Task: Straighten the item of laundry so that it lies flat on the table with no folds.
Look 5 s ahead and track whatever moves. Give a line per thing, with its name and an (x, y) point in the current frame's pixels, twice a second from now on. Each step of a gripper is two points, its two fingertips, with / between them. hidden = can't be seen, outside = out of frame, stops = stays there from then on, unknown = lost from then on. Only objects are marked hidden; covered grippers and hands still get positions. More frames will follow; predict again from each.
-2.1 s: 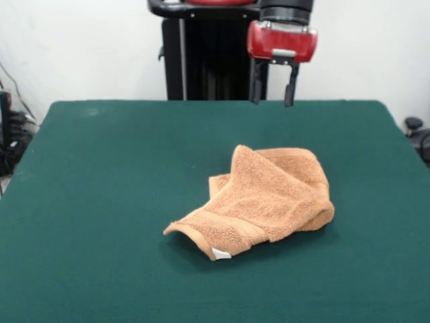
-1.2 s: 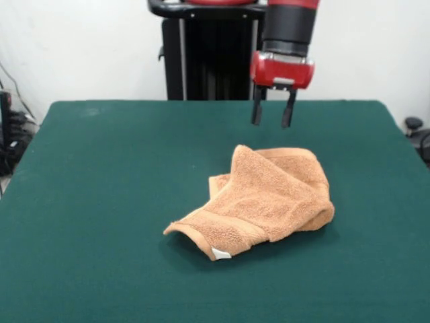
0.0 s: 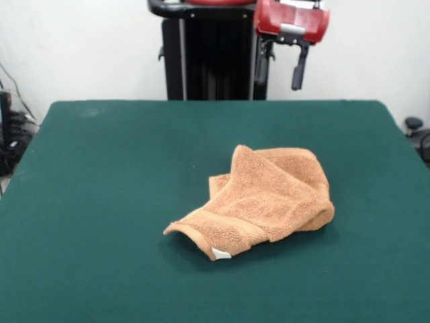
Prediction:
orange towel: (262, 200) (262, 200) (262, 200) (262, 200) (261, 201) (260, 200) (260, 192) (264, 177) (284, 168) (315, 160) (302, 152)
gripper: (294, 87)/(267, 83) (288, 114)/(262, 110) (290, 155)/(265, 151) (286, 182)/(262, 179) (282, 196)/(259, 192) (274, 195)/(267, 194) (270, 184)/(269, 184) (276, 155)/(275, 155) (295, 142)/(294, 142) (330, 126)/(329, 125) (323, 116)/(322, 116)

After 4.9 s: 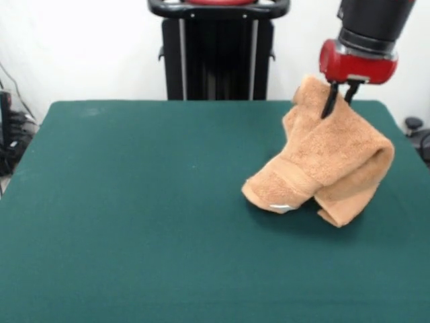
orange towel: (327, 155) (246, 144) (181, 142) (188, 143) (250, 141) (316, 141) (347, 156) (324, 168) (307, 179) stops
gripper: (333, 119)/(332, 119) (248, 100)/(247, 99) (176, 96)/(175, 96) (192, 107)/(191, 107) (259, 103)/(258, 103) (329, 101)/(328, 101) (356, 119)/(355, 119) (320, 145)/(319, 145) (291, 173)/(290, 173) stops

